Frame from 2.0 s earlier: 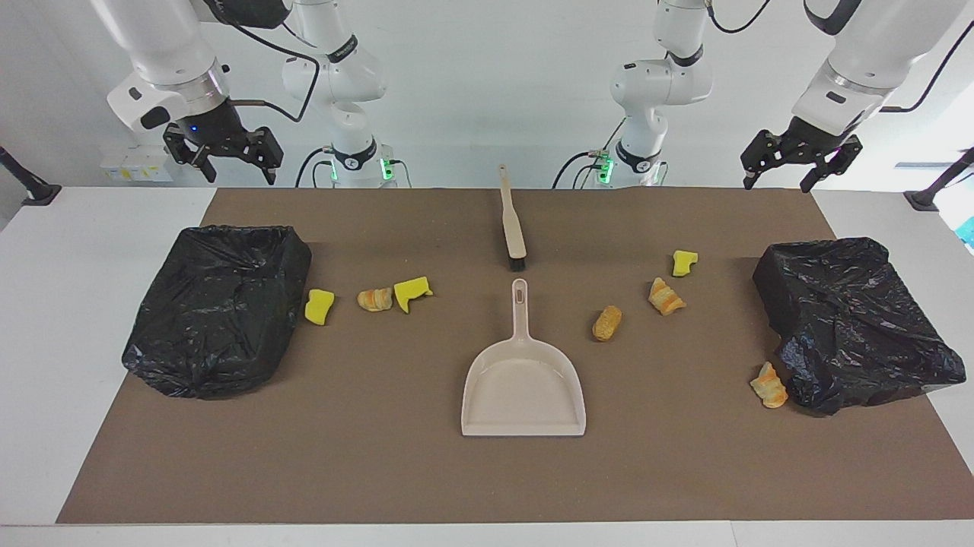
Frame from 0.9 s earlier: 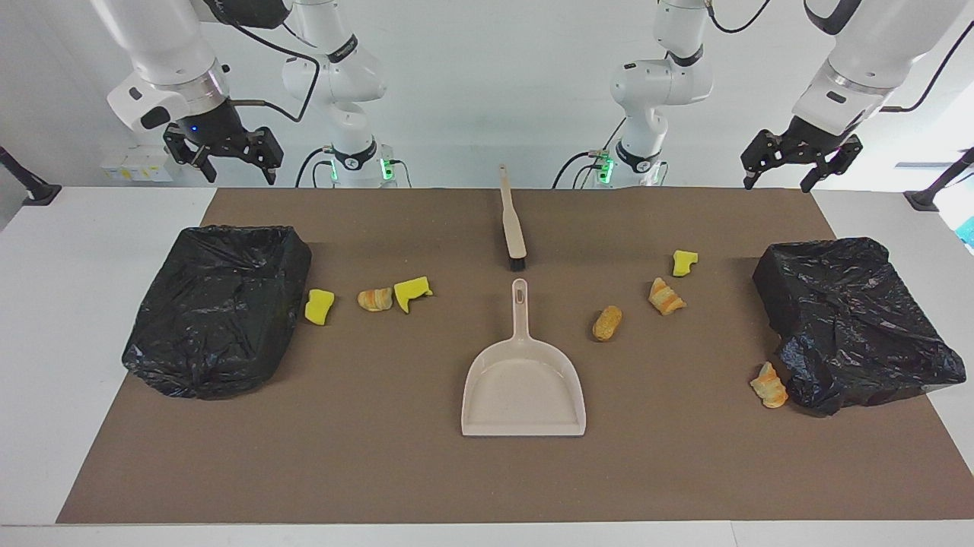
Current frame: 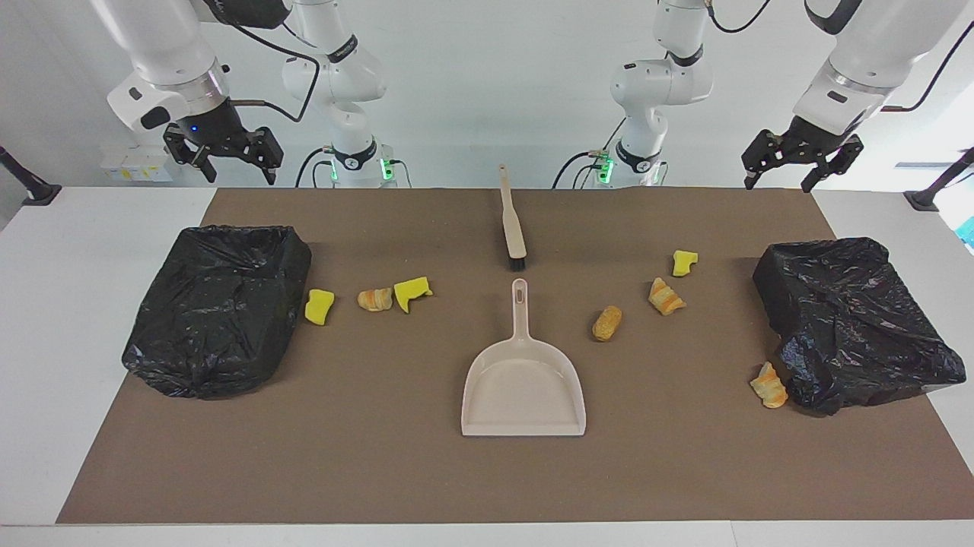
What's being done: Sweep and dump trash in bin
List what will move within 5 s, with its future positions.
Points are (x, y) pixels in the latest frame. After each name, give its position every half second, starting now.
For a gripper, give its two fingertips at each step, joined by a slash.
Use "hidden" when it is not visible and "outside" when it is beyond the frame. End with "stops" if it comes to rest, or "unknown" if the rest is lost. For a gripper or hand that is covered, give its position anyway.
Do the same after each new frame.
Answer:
robot's left gripper: (752, 185)/(805, 187) (749, 185)/(802, 187) (742, 186)/(794, 188) (686, 185)/(737, 191) (613, 195)/(658, 199) (547, 200)/(587, 203) (499, 192)/(535, 192) (484, 190)/(519, 190) (480, 200)/(514, 199) (484, 193)/(517, 192) (500, 193)/(509, 192)
robot's right gripper: (215, 178)/(270, 180) (215, 178)/(270, 180) (215, 178)/(270, 180) (215, 178)/(270, 180) (215, 178)/(270, 180) (244, 200)/(299, 199) (299, 255)/(348, 249) (351, 269)/(398, 267) (377, 273)/(424, 273) stops

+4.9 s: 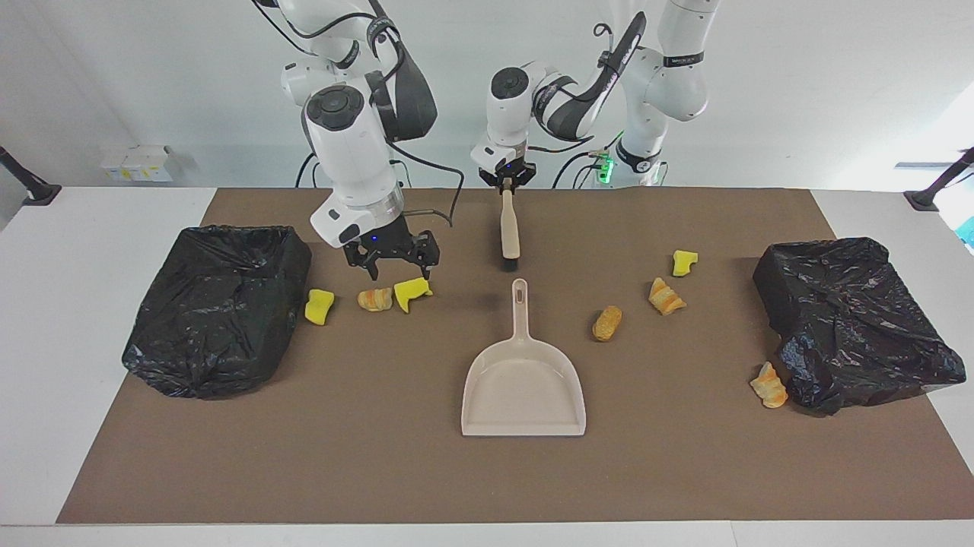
beige hand brush: (510, 226) (535, 222) (587, 221) (644, 220) (695, 227) (709, 230) (714, 231) (700, 236) (665, 247) (653, 261) (679, 279)
beige dustpan: (524, 380) (524, 380) (524, 380) (524, 380) (524, 380) (524, 380) (526, 381) (498, 365) (485, 325) (481, 315) (482, 315)
yellow and green sponge piece: (683, 263) (683, 263) (683, 263) (683, 263) (683, 263) (683, 263) (683, 263) (681, 264) (656, 275) (639, 289) (651, 291)
striped croissant piece: (665, 298) (665, 298) (665, 298) (665, 298) (665, 298) (665, 298) (665, 298) (665, 298) (658, 301) (647, 311) (647, 311)
robot's left gripper: (499, 193)/(510, 192) (520, 188)/(530, 187) (571, 179)/(581, 176) (617, 181)/(626, 176) (661, 187)/(671, 182) (686, 190)/(695, 185) (679, 192)/(688, 187) (668, 198)/(676, 193) (626, 217)/(634, 212) (614, 225)/(623, 221) (652, 238)/(663, 236)
robot's right gripper: (377, 277)/(425, 277) (388, 277)/(436, 275) (438, 297)/(484, 296) (495, 313)/(531, 312) (500, 313)/(533, 311) (505, 314)/(525, 313) (505, 315)/(519, 314) (455, 304)/(468, 299) (430, 287)/(437, 276) (419, 307)/(418, 295) (423, 314)/(421, 302)

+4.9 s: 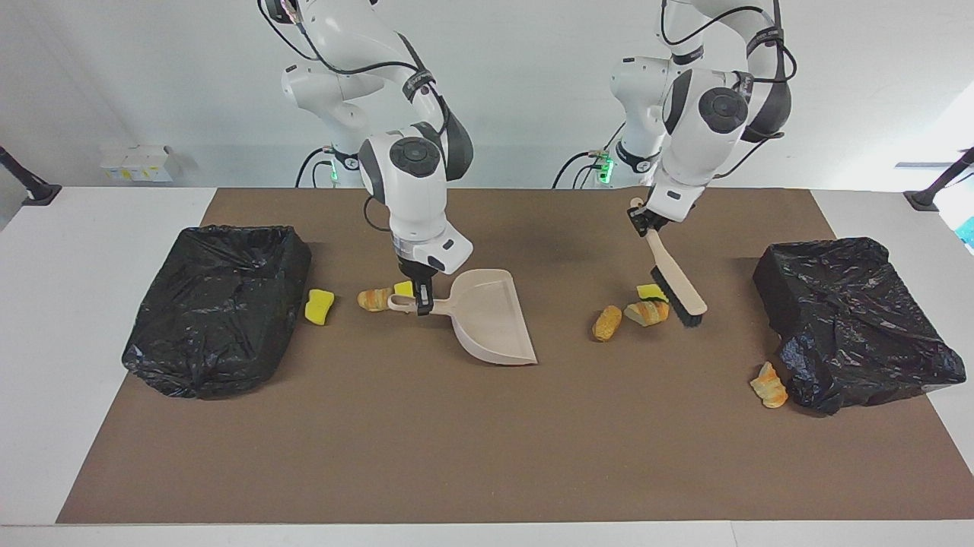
beige hand brush: (673, 275) (709, 296) (761, 323) (782, 347) (787, 353) (761, 352) (730, 348) (692, 337) (675, 312) (691, 284) (697, 270)
orange croissant piece: (769, 386) (769, 386) (769, 386) (769, 386) (767, 386) (753, 384) (731, 380) (684, 369) (644, 357) (636, 354) (636, 354)
robot's left gripper: (643, 234)/(653, 231) (695, 254)/(707, 252) (745, 280)/(758, 278) (762, 301)/(775, 300) (766, 308)/(779, 307) (751, 309)/(764, 308) (707, 297)/(719, 299) (656, 277)/(667, 281) (663, 247)/(674, 251) (684, 237)/(696, 237) (672, 229)/(682, 226)

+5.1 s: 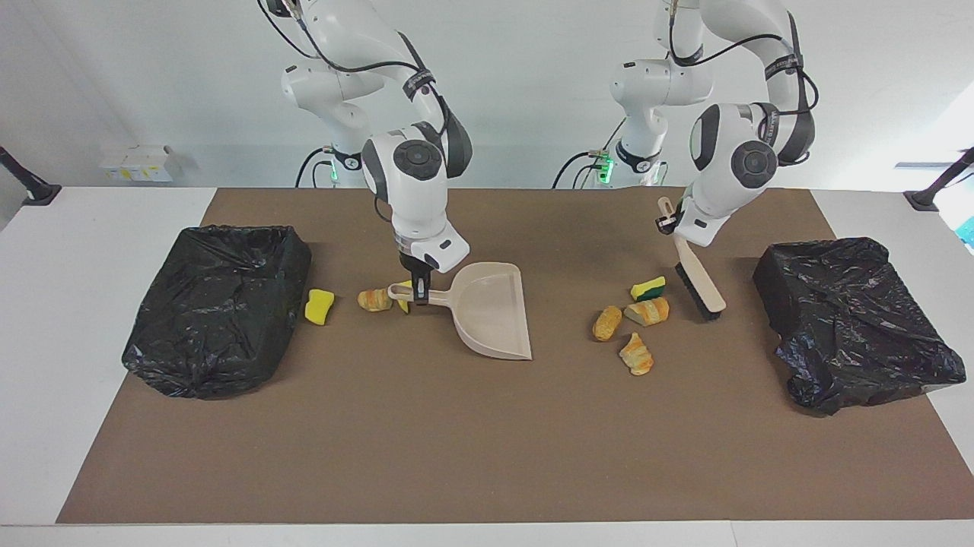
beige hand brush: (694, 269) (647, 276) (595, 271) (531, 254) (548, 268) (598, 284) (667, 318) (663, 330) (641, 329) (558, 298) (537, 289)
yellow and green sponge piece: (648, 289) (625, 293) (578, 291) (498, 300) (484, 304) (484, 304) (484, 304) (484, 304) (484, 304) (483, 303) (476, 296)
striped croissant piece: (647, 311) (634, 313) (581, 313) (543, 312) (537, 311) (537, 311) (537, 311) (537, 311) (537, 311) (513, 303) (496, 296)
small golden bread roll: (607, 322) (602, 325) (587, 333) (584, 334) (584, 334) (584, 334) (584, 334) (584, 334) (584, 334) (524, 329) (502, 328)
orange croissant piece: (636, 354) (636, 354) (636, 354) (636, 354) (636, 354) (636, 354) (636, 354) (635, 354) (620, 348) (535, 313) (517, 304)
robot's left gripper: (668, 231)/(678, 228) (623, 240)/(632, 236) (563, 234)/(573, 232) (514, 212)/(525, 212) (530, 226)/(541, 226) (595, 246)/(606, 244) (656, 275)/(667, 273) (646, 285)/(658, 284) (614, 276)/(625, 278) (553, 249)/(564, 251) (542, 246)/(552, 249)

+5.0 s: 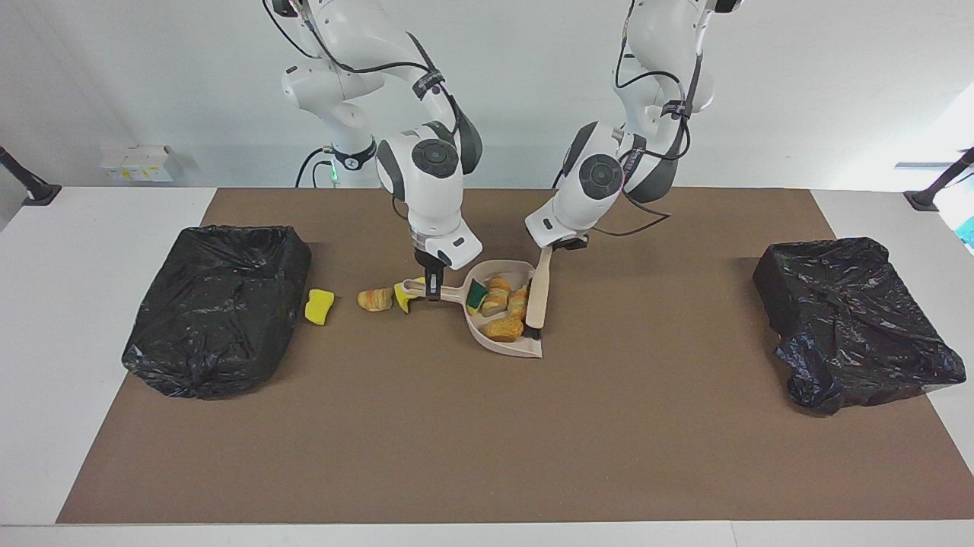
beige hand brush: (537, 289) (540, 292) (528, 283) (537, 267) (545, 255) (560, 254) (573, 253) (576, 259) (558, 260) (550, 254) (529, 224)
beige dustpan: (495, 305) (495, 305) (495, 305) (495, 305) (495, 305) (495, 305) (495, 305) (496, 305) (497, 313) (499, 324) (468, 314)
yellow and green sponge piece: (476, 296) (476, 296) (473, 296) (476, 296) (478, 296) (478, 296) (478, 296) (478, 297) (479, 303) (481, 311) (449, 302)
small golden bread roll: (502, 328) (504, 330) (496, 328) (496, 328) (496, 328) (496, 328) (496, 328) (496, 328) (494, 337) (493, 347) (464, 340)
orange croissant piece: (517, 304) (519, 305) (510, 299) (518, 295) (526, 292) (531, 293) (531, 293) (531, 293) (533, 300) (537, 313) (509, 302)
robot's left gripper: (542, 246)/(552, 249) (545, 248)/(555, 251) (529, 239)/(539, 242) (533, 219)/(544, 219) (528, 208)/(538, 208) (552, 206)/(562, 205) (561, 208)/(571, 206) (553, 224)/(563, 223) (533, 219)/(543, 219) (536, 213)/(546, 213) (515, 187)/(525, 186)
robot's right gripper: (434, 300)/(434, 288) (434, 300)/(434, 288) (434, 300)/(434, 288) (434, 300)/(434, 288) (434, 300)/(434, 288) (434, 300)/(434, 288) (434, 300)/(434, 288) (435, 301)/(436, 290) (434, 307)/(436, 295) (432, 309)/(435, 297) (399, 305)/(402, 292)

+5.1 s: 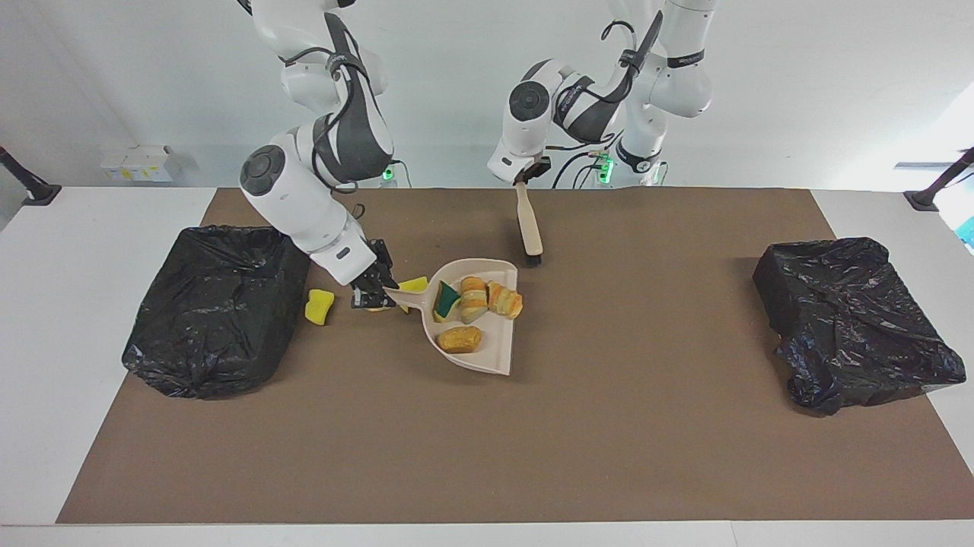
beige dustpan: (464, 313) (439, 305) (340, 295) (257, 267) (212, 251) (179, 258) (172, 263) (183, 267) (208, 278) (261, 299) (317, 310)
yellow and green sponge piece: (444, 301) (420, 293) (323, 281) (240, 255) (198, 238) (176, 247) (188, 263) (206, 279) (218, 290) stops
striped croissant piece: (473, 298) (448, 290) (352, 280) (272, 255) (232, 245) (213, 260) (240, 285) (246, 292) (248, 296) hidden (248, 296)
small golden bread roll: (460, 339) (434, 331) (330, 322) (249, 291) (206, 280) (200, 298) (223, 328) (225, 330) (225, 330) hidden (225, 330)
orange croissant piece: (505, 301) (480, 292) (384, 286) (328, 275) (342, 287) (342, 287) (342, 290) (342, 290) (342, 290) (342, 290) hidden
robot's left gripper: (513, 184)/(523, 183) (513, 175)/(523, 174) (517, 178)/(526, 177) (515, 181)/(530, 179) (512, 199)/(540, 194) (530, 240)/(566, 234) (582, 250)/(623, 246) (654, 239)/(701, 239) (699, 205)/(751, 205) (709, 185)/(763, 185) (710, 186)/(763, 185)
robot's right gripper: (393, 305)/(396, 291) (328, 291)/(332, 277) (236, 272)/(242, 258) (168, 247)/(174, 234) (92, 215)/(102, 202) (86, 217)/(95, 204) (75, 209)/(86, 196) (74, 202)/(85, 189) (135, 215)/(150, 204) (204, 225)/(222, 217) (295, 234)/(312, 229)

